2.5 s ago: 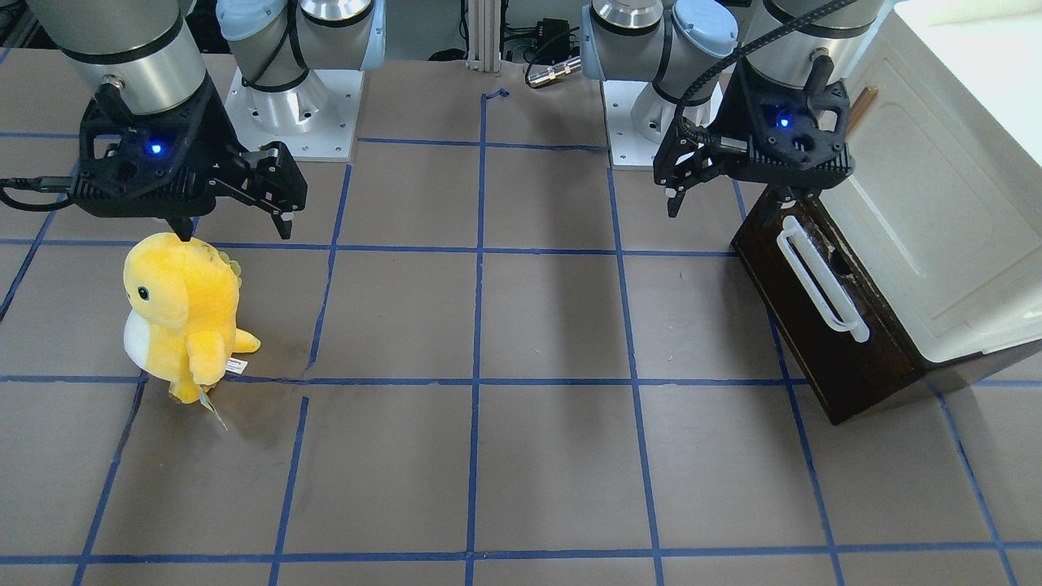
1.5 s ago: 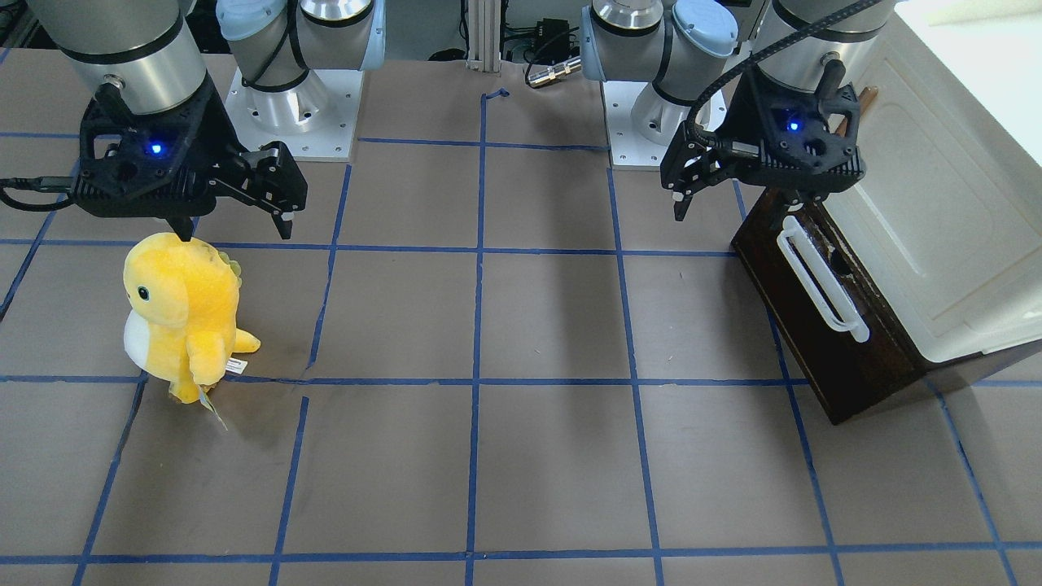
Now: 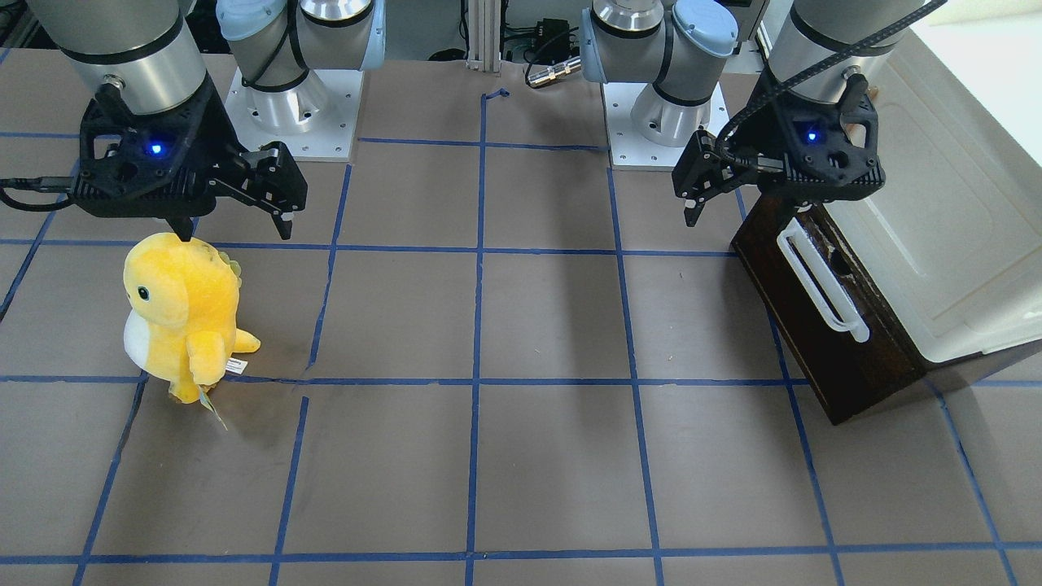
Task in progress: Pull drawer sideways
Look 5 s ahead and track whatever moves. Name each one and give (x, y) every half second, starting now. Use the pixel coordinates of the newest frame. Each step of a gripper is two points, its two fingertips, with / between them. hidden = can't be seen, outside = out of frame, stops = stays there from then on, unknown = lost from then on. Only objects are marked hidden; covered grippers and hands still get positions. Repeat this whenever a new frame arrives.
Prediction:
right gripper: (690, 226)/(795, 225) (700, 250)/(799, 250) (713, 274)/(804, 275) (759, 300)/(818, 292) (799, 323)/(831, 307) (811, 330)/(836, 311) (823, 336)/(842, 316) (833, 340)/(846, 318) stops

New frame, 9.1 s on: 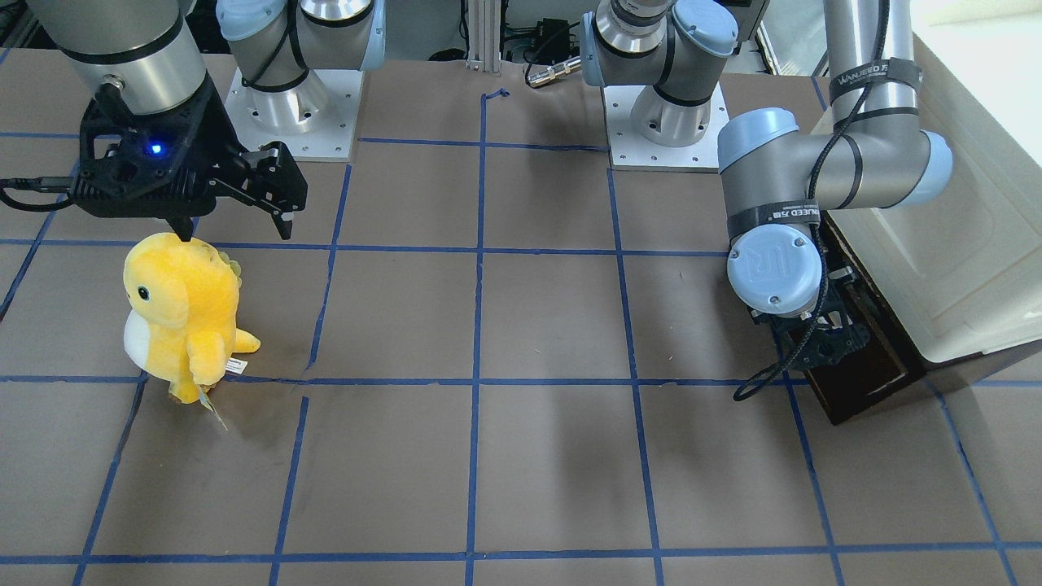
dark wooden drawer with white handle: (881, 285) (877, 286) (873, 288) (866, 290) (858, 292) (852, 294) (848, 294) (841, 297) (832, 300) (827, 301) (823, 302)
right gripper: (835, 339)/(842, 322) (831, 340)/(837, 324) (826, 342)/(833, 325) (818, 344)/(824, 328) (808, 347)/(815, 331) (801, 349)/(808, 333) (796, 350)/(803, 333) (787, 352)/(794, 336) (777, 355)/(783, 339) (772, 356)/(778, 340) (767, 358)/(774, 341)

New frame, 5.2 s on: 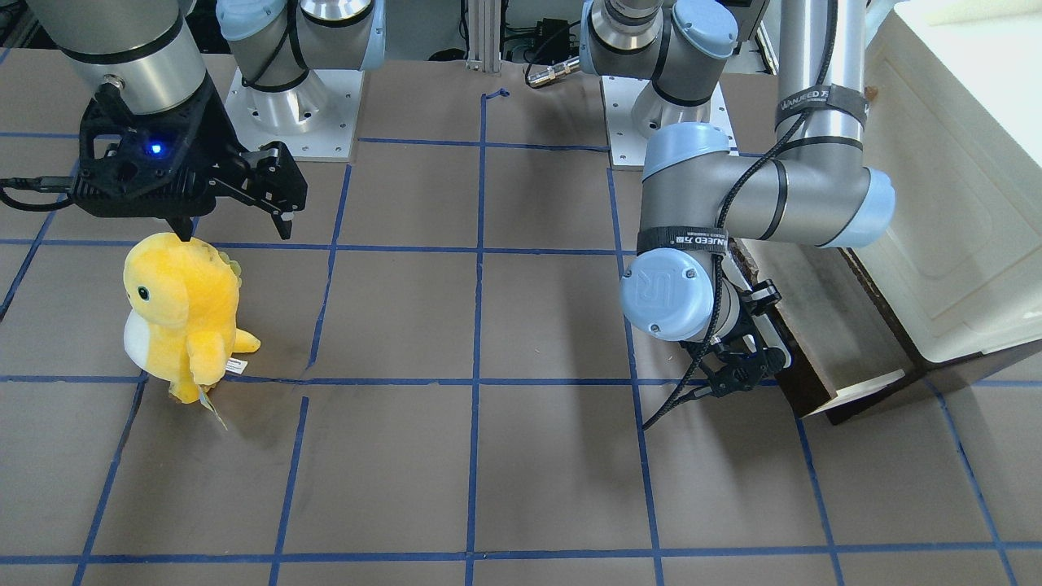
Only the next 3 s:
right gripper: (765, 358)/(772, 342) (759, 359)/(766, 342) (753, 361)/(761, 343) (722, 338)/(748, 324) (667, 292)/(729, 288) (675, 254)/(757, 254) (689, 225)/(785, 228)

